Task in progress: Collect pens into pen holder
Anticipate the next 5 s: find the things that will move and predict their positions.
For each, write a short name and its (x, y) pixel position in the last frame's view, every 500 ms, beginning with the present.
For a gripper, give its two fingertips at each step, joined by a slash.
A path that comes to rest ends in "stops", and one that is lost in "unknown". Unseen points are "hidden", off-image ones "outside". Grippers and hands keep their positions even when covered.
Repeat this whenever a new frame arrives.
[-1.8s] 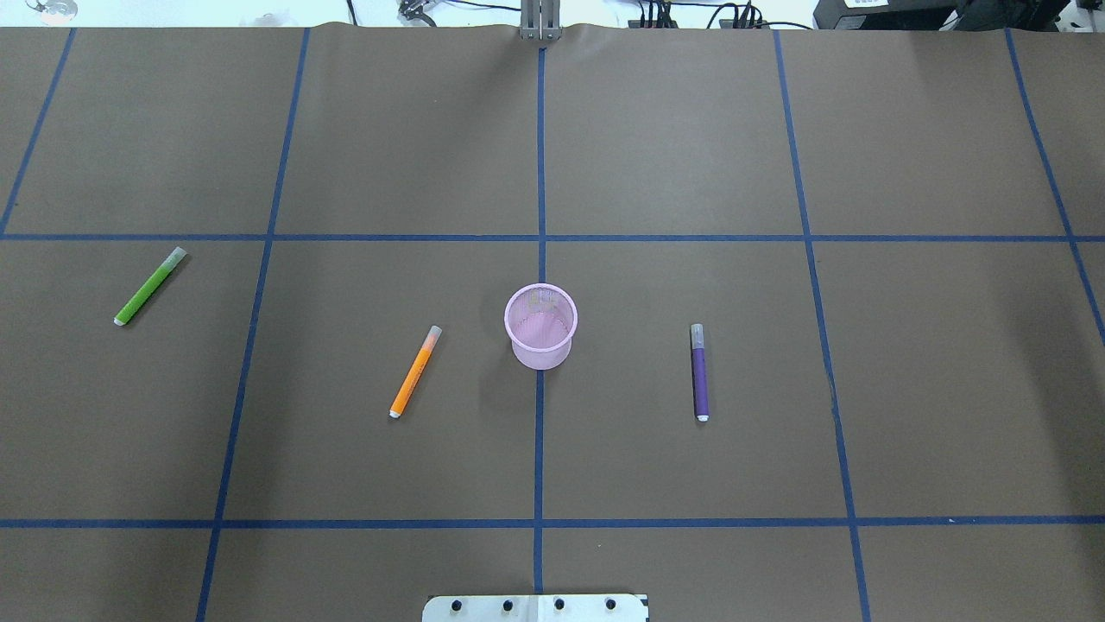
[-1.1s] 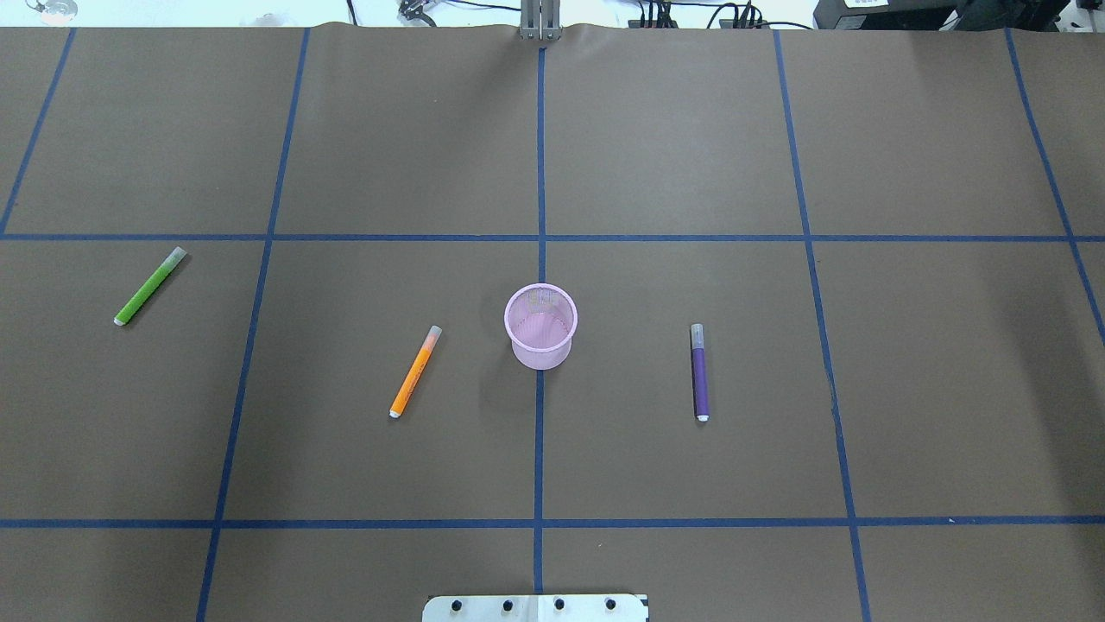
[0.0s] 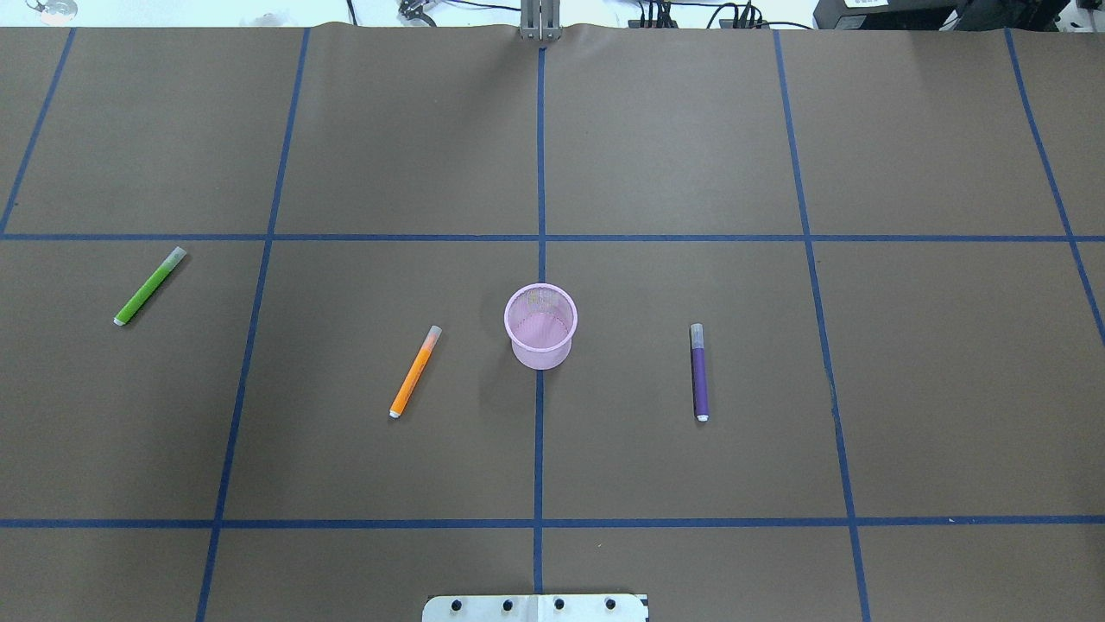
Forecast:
yellow pen: hidden hidden hidden hidden hidden hidden hidden (991, 150) (868, 148) (682, 192) (582, 253)
robot's left gripper: outside outside outside outside outside outside outside outside outside/(12, 212) (14, 177)/(46, 221) (23, 184)/(54, 227)
robot's right gripper: outside outside outside outside outside outside outside (1042, 145)/(1051, 141) (861, 124)/(870, 121) (667, 166)/(678, 162) (569, 236)/(581, 232)

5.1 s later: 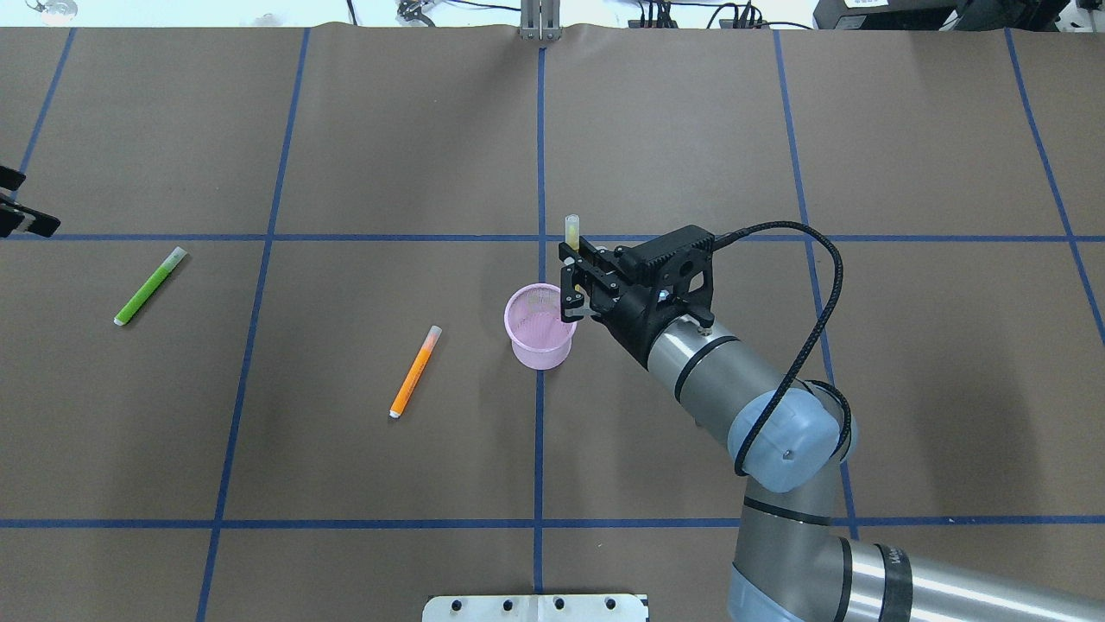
yellow pen: (572, 264) (546, 275) (540, 292) (536, 310) (533, 320) stops
green pen: (150, 287) (150, 287) (150, 287) (150, 287) (150, 287) (150, 287) (150, 287) (150, 287) (213, 259) (288, 226) (406, 225)
robot's left gripper: (24, 185)/(55, 228) (24, 186)/(55, 229) (31, 186)/(67, 224) (87, 223)/(139, 251) (124, 236)/(172, 263) (147, 241)/(175, 256) (156, 261)/(180, 275) (164, 267)/(181, 277) (181, 253)/(189, 259) (245, 194)/(253, 201) (426, 197)/(433, 206)
robot's right gripper: (563, 245)/(575, 241) (534, 259)/(546, 255) (519, 245)/(578, 232) (625, 172)/(693, 177) (776, 136)/(846, 141) (895, 125)/(964, 124) (953, 140)/(1021, 133) (961, 142)/(1029, 135) (962, 143)/(1030, 136) (977, 147)/(1046, 139) (997, 156)/(1065, 145)

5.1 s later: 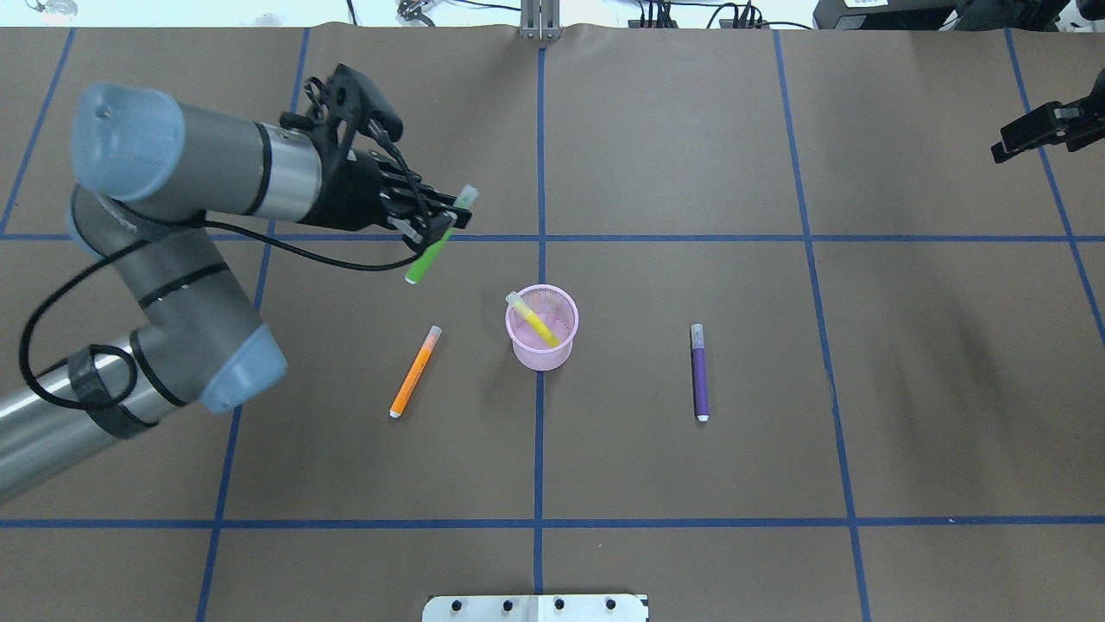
green pen: (442, 235) (558, 288) (571, 290) (567, 295) (558, 312) stops
robot's left gripper: (463, 210)/(469, 220) (581, 263)/(589, 274) (594, 264)/(601, 274) (589, 263)/(595, 274) (570, 246)/(599, 290) (535, 216)/(578, 258) (443, 175)/(494, 205) (413, 162)/(466, 189) stops
robot's right gripper: (998, 156)/(1066, 145) (997, 154)/(1065, 143) (995, 152)/(1063, 141) (995, 151)/(1063, 140) (994, 149)/(1062, 138) (966, 145)/(1035, 146) (874, 183)/(939, 199) (770, 252)/(834, 270) (701, 298)/(759, 306) (693, 333)/(743, 333) (690, 358)/(727, 357)

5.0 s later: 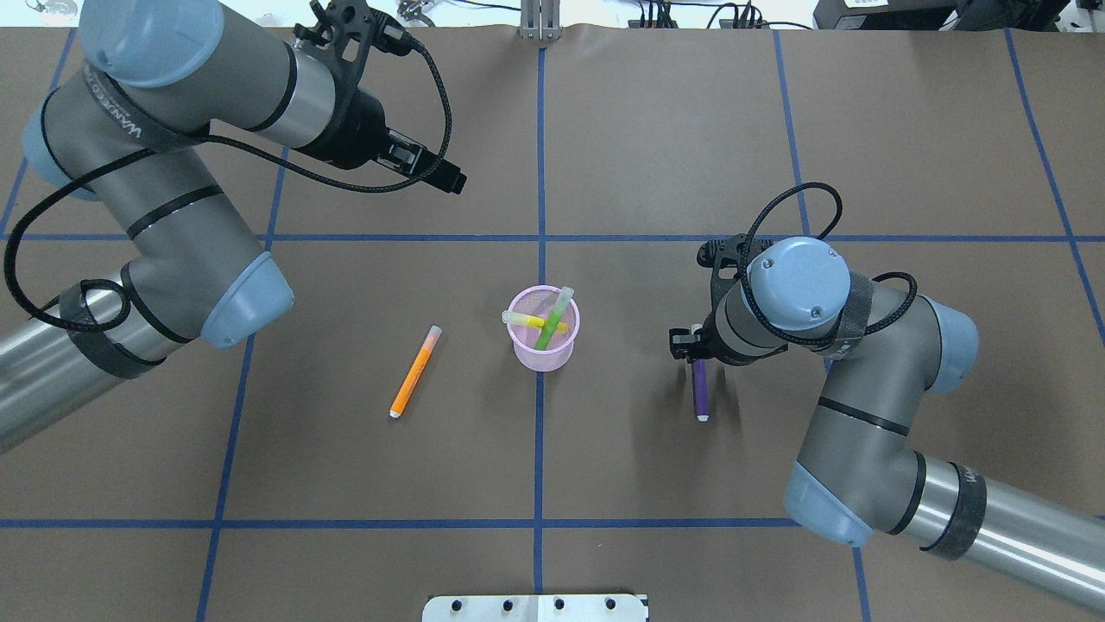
purple pen: (699, 373) (699, 373) (701, 373) (702, 373) (701, 363) (680, 290) (626, 254) (577, 271) (549, 281) hidden hidden
robot's left gripper: (407, 157)/(461, 185) (403, 159)/(457, 187) (398, 163)/(451, 192) (397, 164)/(450, 193) (396, 165)/(449, 194) (395, 168)/(448, 197) (388, 176)/(440, 204) (383, 182)/(435, 209) (378, 185)/(430, 213) stops
robot's right gripper: (691, 356)/(727, 356) (691, 367)/(720, 366) (693, 368)/(719, 367) (692, 369)/(717, 369) (696, 366)/(708, 365) (679, 295)/(692, 295) (616, 231)/(630, 230) (561, 262)/(575, 260) (539, 277)/(553, 275) (527, 283)/(545, 280) (491, 284)/(562, 272)

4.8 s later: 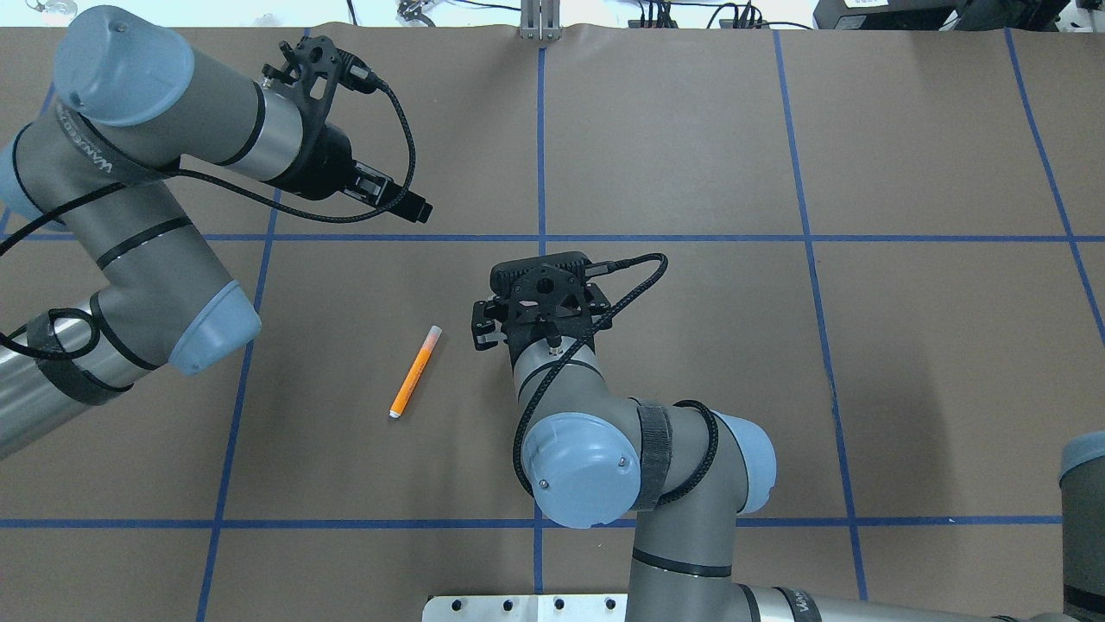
orange pen: (416, 371) (416, 371) (416, 371) (416, 371) (416, 371) (416, 371) (416, 371) (415, 371) (414, 368) (445, 320) (508, 273)
robot's left gripper: (376, 187)/(428, 214) (390, 214)/(442, 241) (418, 287)/(472, 311) (421, 348)/(477, 370) (420, 357)/(471, 382) (408, 344)/(454, 365) (414, 346)/(441, 358) (417, 351)/(432, 357) (419, 351)/(431, 356) (437, 300)/(447, 306) (523, 253)/(532, 261)
robot's right gripper: (503, 287)/(558, 278) (521, 236)/(596, 228) (670, 140)/(745, 147) (853, 70)/(927, 77) (955, 50)/(1028, 50) (981, 64)/(1052, 62) (998, 71)/(1069, 68) stops

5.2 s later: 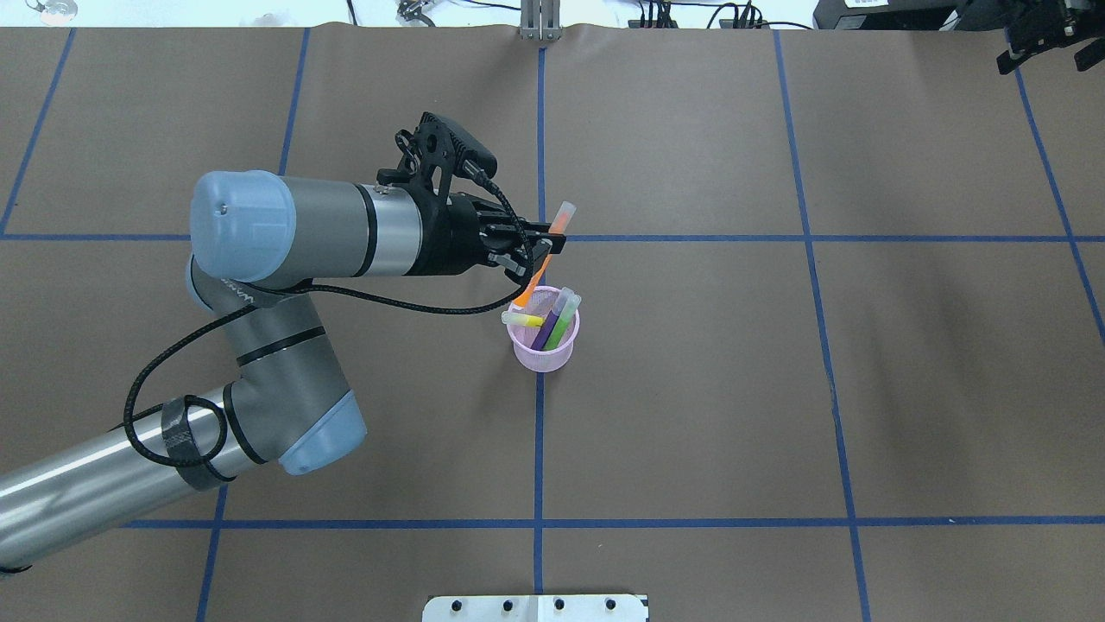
orange pen: (544, 256) (556, 252) (563, 273) (557, 304) (552, 314) (547, 317) stops
robot's left gripper: (554, 235)/(563, 243) (567, 231)/(575, 240) (576, 251)/(584, 260) (578, 257)/(586, 267) (573, 252)/(589, 272) (551, 233)/(586, 270) (451, 178)/(501, 208) (261, 115)/(311, 152) (11, 69)/(59, 115) outside outside
robot's right gripper: (1003, 68)/(1075, 64) (1003, 68)/(1075, 64) (1003, 67)/(1074, 64) (1003, 67)/(1074, 63) (1002, 66)/(1074, 63) (1026, 59)/(1098, 56) outside outside outside stops

